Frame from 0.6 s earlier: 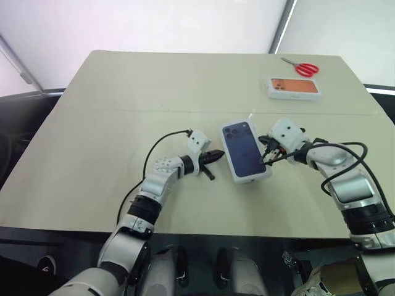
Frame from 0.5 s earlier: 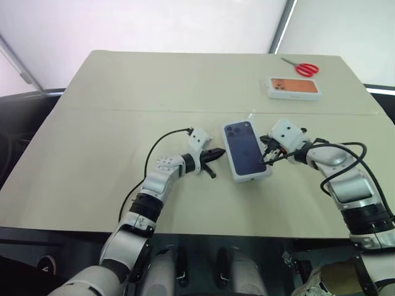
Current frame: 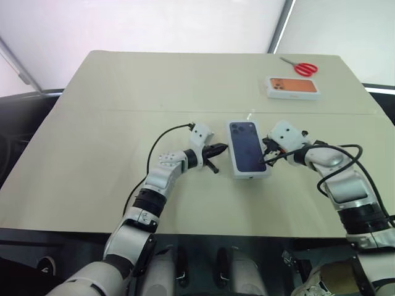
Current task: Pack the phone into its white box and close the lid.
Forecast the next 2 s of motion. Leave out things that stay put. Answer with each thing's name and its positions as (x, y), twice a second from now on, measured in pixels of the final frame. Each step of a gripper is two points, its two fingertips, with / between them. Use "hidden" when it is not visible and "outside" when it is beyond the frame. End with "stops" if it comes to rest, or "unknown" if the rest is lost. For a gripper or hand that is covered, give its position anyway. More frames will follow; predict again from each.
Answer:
left gripper: (228, 145)/(227, 147) (226, 142)/(225, 144) (232, 139)/(231, 141) (233, 152)/(233, 154) (231, 169)/(231, 171)
right gripper: (262, 141)/(263, 139) (264, 132)/(265, 130) (255, 131)/(256, 129) (251, 150)/(252, 148) (252, 166)/(252, 165)

